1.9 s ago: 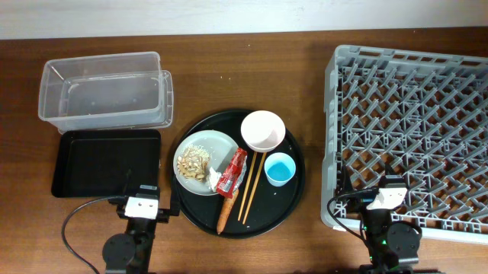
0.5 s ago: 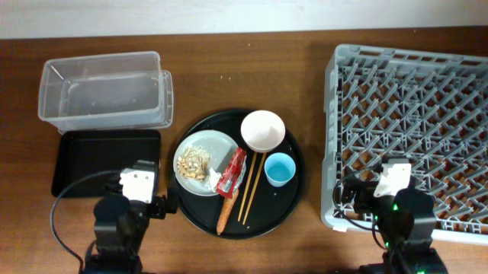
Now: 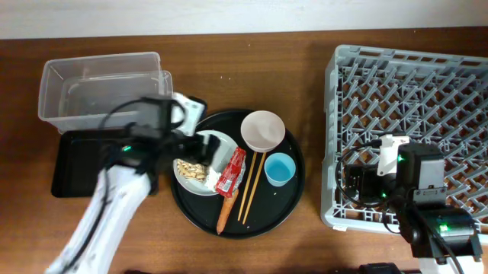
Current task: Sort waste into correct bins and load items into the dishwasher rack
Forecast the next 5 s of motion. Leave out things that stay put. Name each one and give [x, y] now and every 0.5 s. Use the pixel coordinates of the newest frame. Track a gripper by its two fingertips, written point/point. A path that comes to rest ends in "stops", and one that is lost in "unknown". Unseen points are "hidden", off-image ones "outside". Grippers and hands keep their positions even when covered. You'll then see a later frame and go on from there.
red wrapper: [232, 173] [232, 173] [183, 136] [154, 109] [154, 96] stops
crumpled white tissue: [213, 180] [213, 180] [213, 180] [213, 180] [213, 180] hidden hidden hidden hidden [128, 109] [128, 109]
blue cup: [280, 169] [280, 169] [280, 169] [280, 169] [280, 169] [280, 169] [280, 169] [280, 169] [280, 169] [280, 169] [278, 158]
robot's left gripper: [176, 128]/[211, 140] [225, 166]/[249, 180] [232, 163]/[233, 164] [129, 60]/[129, 60] [125, 97]/[164, 97] [199, 179]/[224, 185] [213, 174]/[213, 174] [117, 89]/[140, 83] [195, 140]/[221, 142] [255, 156]/[276, 168] [268, 166]/[268, 166]

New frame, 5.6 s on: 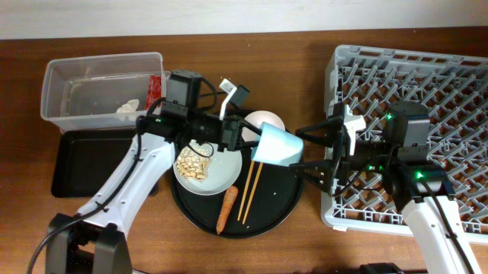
blue cup: [277, 146] [289, 145] [323, 144] [456, 187] [459, 191] [459, 194] [461, 192] [463, 189] [465, 187] [465, 186] hidden
pale pink bowl: [263, 131] [263, 131] [263, 131] [263, 131] [263, 131] [263, 131] [263, 131] [263, 131] [263, 131] [348, 79] [464, 93]
robot's left gripper: [271, 139]/[271, 139] [288, 140]/[288, 140] [219, 142]/[231, 142] [144, 143]/[161, 140] [144, 145]/[161, 142] [144, 147]/[161, 144] [144, 147]/[161, 144] [142, 148]/[163, 143] stops
robot's right gripper: [291, 167]/[297, 134] [292, 162]/[295, 137] [311, 152]/[327, 145] [461, 179]/[478, 200] [450, 158]/[471, 187] [454, 198]/[456, 201] [461, 189]/[464, 192] [455, 140]/[466, 153] [273, 123]/[289, 122] [364, 80]/[364, 80] [469, 101]/[470, 101]

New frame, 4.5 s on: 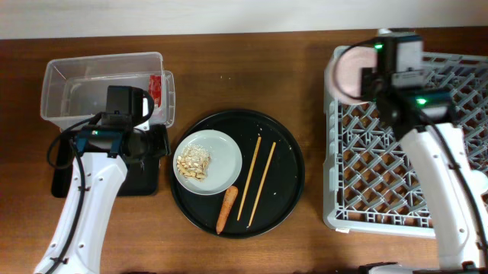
pale pink bowl: [354, 75] [461, 94] [437, 99] [425, 103] [412, 108] [405, 110] hidden hidden [405, 110] stops
wooden chopstick: [249, 179] [249, 179] [247, 178] [244, 177] [241, 176] [239, 175] [239, 175] [239, 175] [239, 175] [239, 175] [245, 177]
carrot: [226, 209] [226, 209] [225, 209] [223, 208] [220, 206] [218, 205] stops
round black tray: [238, 174] [238, 174] [237, 173] [233, 172] [230, 170] stops
robot's right gripper: [381, 76]/[381, 76] [466, 103]/[466, 103] [427, 111]/[436, 111] [342, 118]/[374, 123] [248, 185]/[274, 189] [266, 186]/[266, 186] [340, 164]/[344, 164] [291, 145]/[304, 144] [241, 170]/[255, 169] [238, 168]/[252, 168] [241, 171]/[252, 172]

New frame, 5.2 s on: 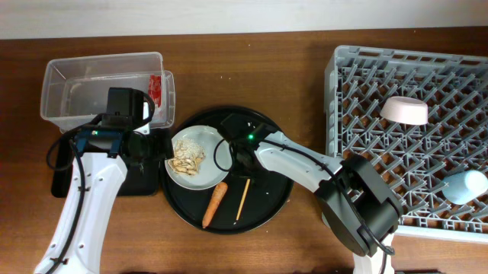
wooden chopstick: [249, 179] [278, 164] [348, 161] [343, 162] [339, 164] stops
carrot: [214, 204] [212, 203] [212, 203] [212, 203] [212, 203] [212, 203] [214, 205] [205, 188] [159, 156] [106, 161] [97, 168]
robot's left gripper: [136, 154]/[168, 148] [136, 154]/[168, 148] [137, 154]/[168, 148] [138, 154]/[169, 148] [177, 167]/[209, 169] [196, 195]/[226, 201] [206, 211]/[221, 213] [214, 195]/[220, 196] [151, 159]/[157, 157] [95, 164]/[100, 161] [86, 166]/[103, 151]
robot's right gripper: [247, 173]/[251, 173] [278, 153]/[278, 153] [347, 153]/[347, 153] [341, 153]/[353, 154] [365, 154]/[396, 161] stops

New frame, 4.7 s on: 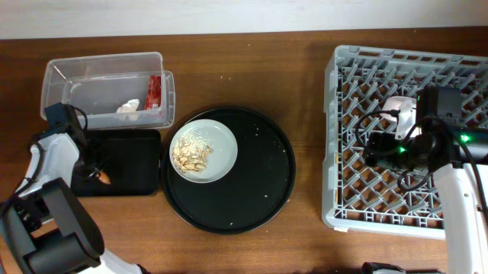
pale grey plate: [204, 151] [204, 151] [204, 151] [202, 151] [196, 159] [191, 159] [149, 161] [121, 152] [122, 146] [120, 143] [118, 142]
pile of food scraps: [192, 153] [192, 153] [192, 153] hidden hidden hidden [131, 169] [117, 163] [118, 166] stops
robot's left gripper: [95, 175]/[103, 168] [123, 128]/[144, 119] [226, 142]/[246, 145] [233, 158]/[239, 159] [228, 169]/[228, 169] [226, 162]/[226, 162] [187, 156]/[187, 156] [157, 141]/[157, 141] [142, 130]/[142, 130] [123, 129]/[123, 129] [121, 131]/[121, 131]

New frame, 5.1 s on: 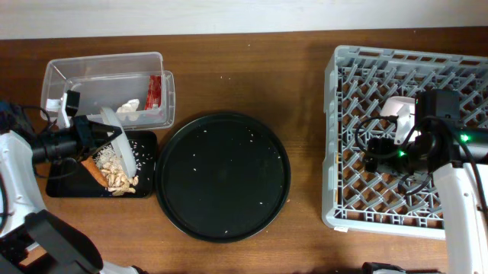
pale grey plate: [119, 142] [120, 140] [189, 140] [232, 162] [241, 171] [242, 172] [242, 172] [249, 171] [255, 169] hidden hidden
robot's left gripper: [121, 130]/[121, 130] [120, 128]/[120, 128] [193, 137]/[193, 137] [263, 177]/[263, 177] [232, 155]/[249, 161] [106, 151]/[147, 138] stops
robot's right gripper: [363, 162]/[394, 169] [363, 162]/[394, 169] [363, 162]/[394, 168] [363, 162]/[394, 168] [361, 161]/[396, 168] [285, 153]/[315, 145] [262, 173]/[280, 171] [284, 168]/[285, 168] [302, 144]/[302, 144] [422, 94]/[422, 94] [409, 97]/[410, 97]

